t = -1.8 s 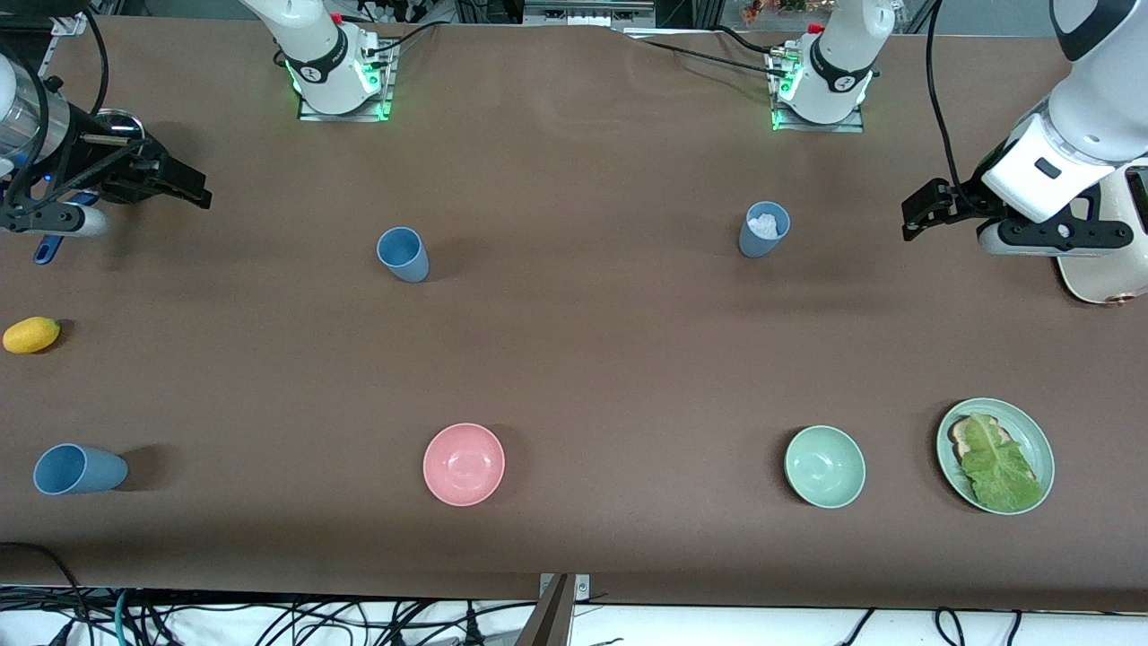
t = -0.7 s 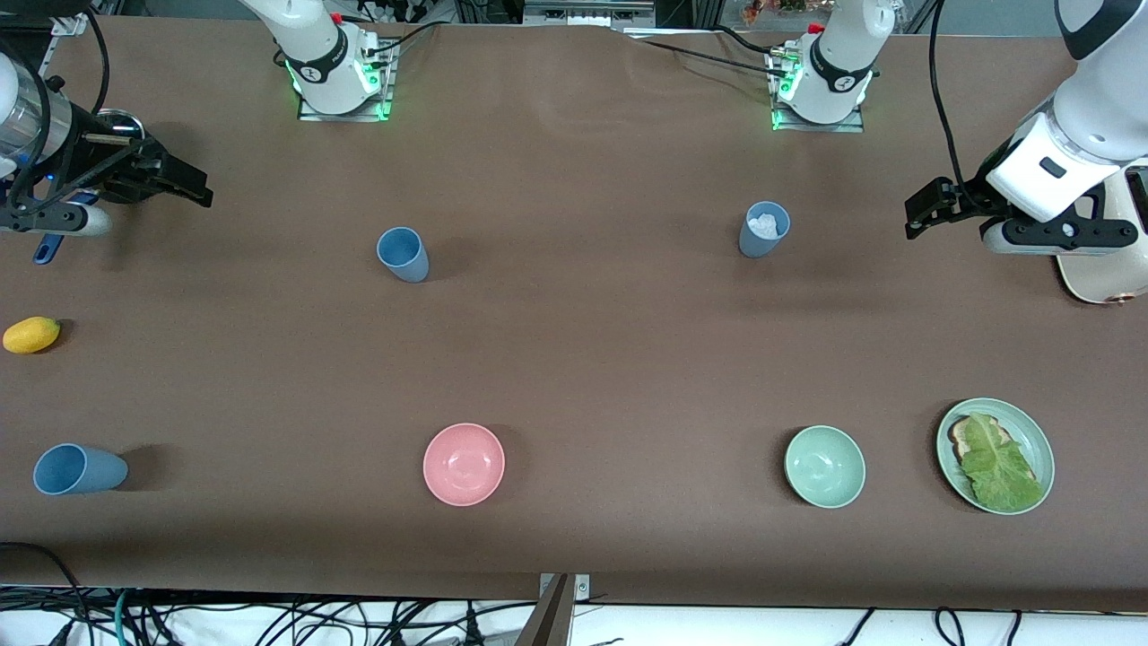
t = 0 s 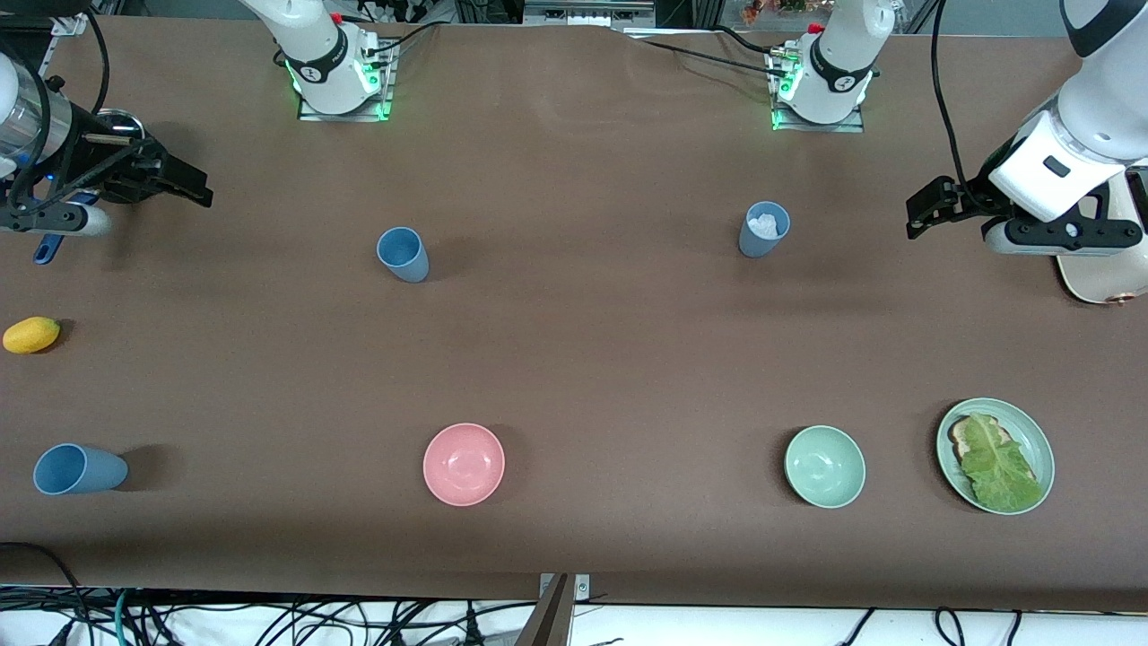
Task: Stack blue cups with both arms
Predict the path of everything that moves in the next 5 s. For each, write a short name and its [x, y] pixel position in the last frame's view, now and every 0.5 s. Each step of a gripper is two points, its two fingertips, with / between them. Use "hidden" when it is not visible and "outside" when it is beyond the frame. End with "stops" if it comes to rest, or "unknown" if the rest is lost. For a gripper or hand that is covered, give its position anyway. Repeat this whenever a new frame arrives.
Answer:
blue cup with white contents: [764, 230] [764, 230] [764, 230] [764, 230] [764, 230] [764, 230] [764, 230] [764, 230] [763, 229] [764, 232] [732, 240]
robot's left gripper: [912, 231]/[980, 233] [909, 228]/[977, 230] [909, 227]/[977, 230] [901, 220]/[968, 223] [851, 210]/[914, 218] [823, 204]/[874, 227] [791, 215]/[830, 248] [771, 220]/[802, 249] [781, 234]/[784, 237] [785, 238]/[785, 238] [762, 246]/[763, 247]

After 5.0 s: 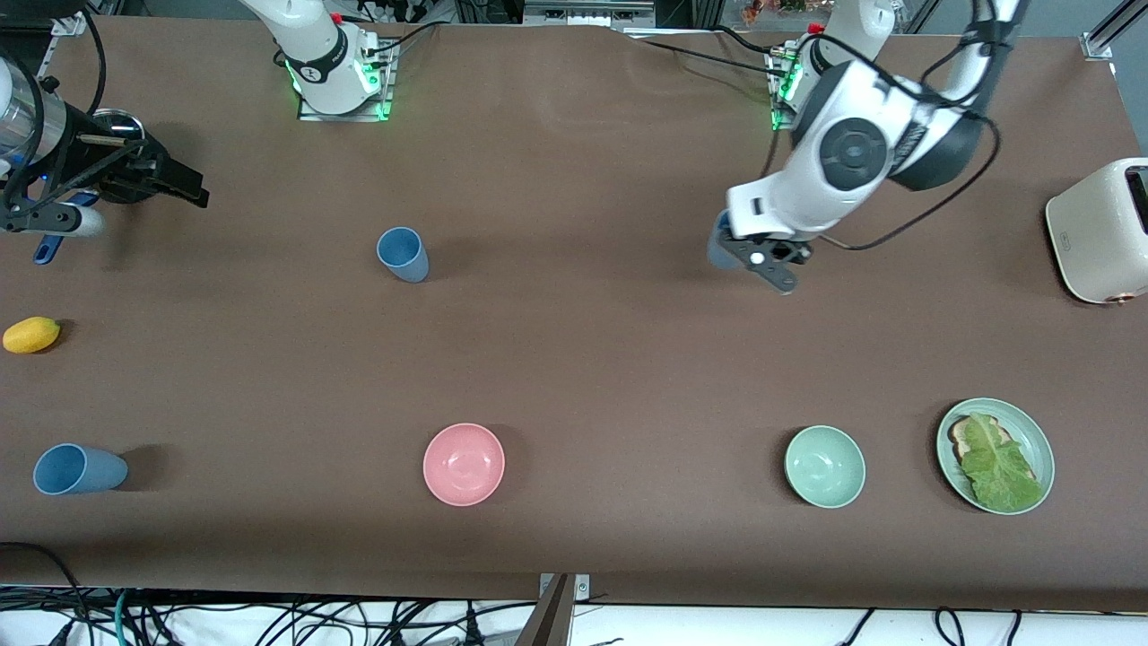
blue cup with white contents: [730, 240] hidden hidden [554, 237] stops
robot's left gripper: [759, 246]/[759, 246] [636, 231]/[637, 231] [576, 235]/[577, 235] [562, 236]/[586, 237] [588, 228]/[641, 226] [698, 242]/[759, 242] [796, 259]/[863, 264] [837, 249]/[906, 253] [898, 230]/[971, 227] [905, 227]/[978, 224] [888, 221]/[957, 220]
robot's right gripper: [139, 196]/[205, 201] [129, 195]/[194, 202] [126, 196]/[192, 203] [127, 205]/[192, 212] [181, 228]/[244, 231] [269, 246]/[329, 242] [329, 259]/[381, 254] [344, 238]/[392, 236] [350, 244]/[395, 242] [360, 253]/[397, 251] [372, 255]/[390, 254]

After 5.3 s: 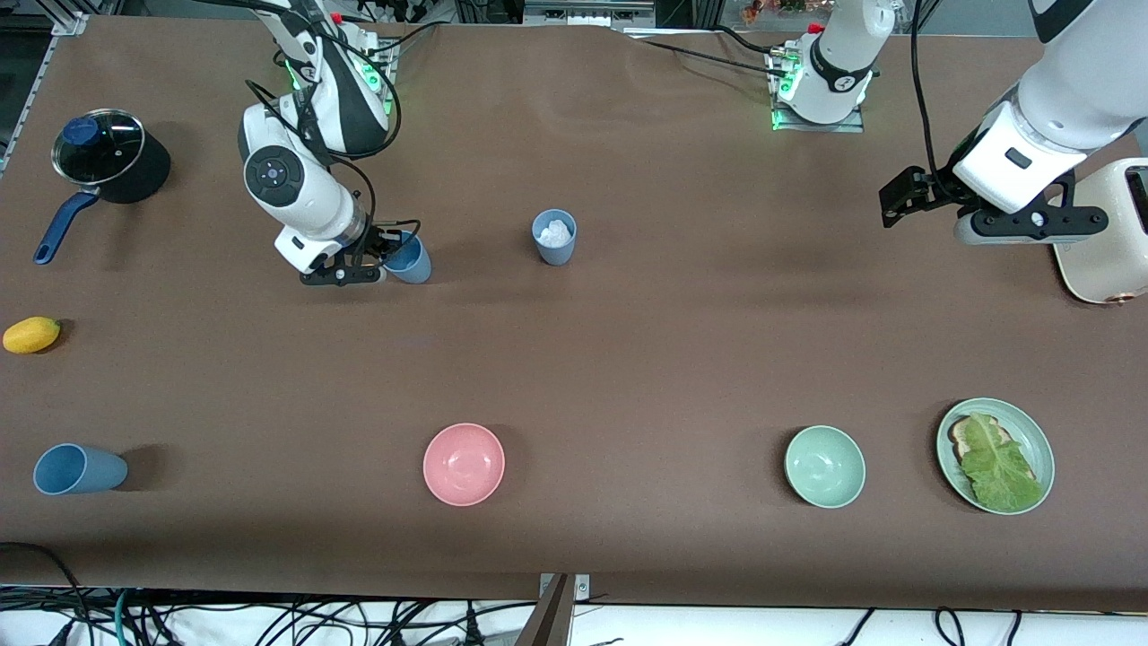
empty blue cup: [405, 257] [404, 260] [423, 247] [474, 225] [527, 202] [552, 200] [554, 214] stops
robot's right gripper: [379, 255]/[383, 255] [380, 257]/[382, 257] [396, 242]/[398, 242] [472, 193]/[475, 194] [522, 180]/[524, 180] [527, 190]/[529, 191] [531, 199]/[533, 199] [529, 200]/[537, 203] [487, 206]/[532, 218] [356, 250]/[414, 268] [225, 248]/[286, 260]

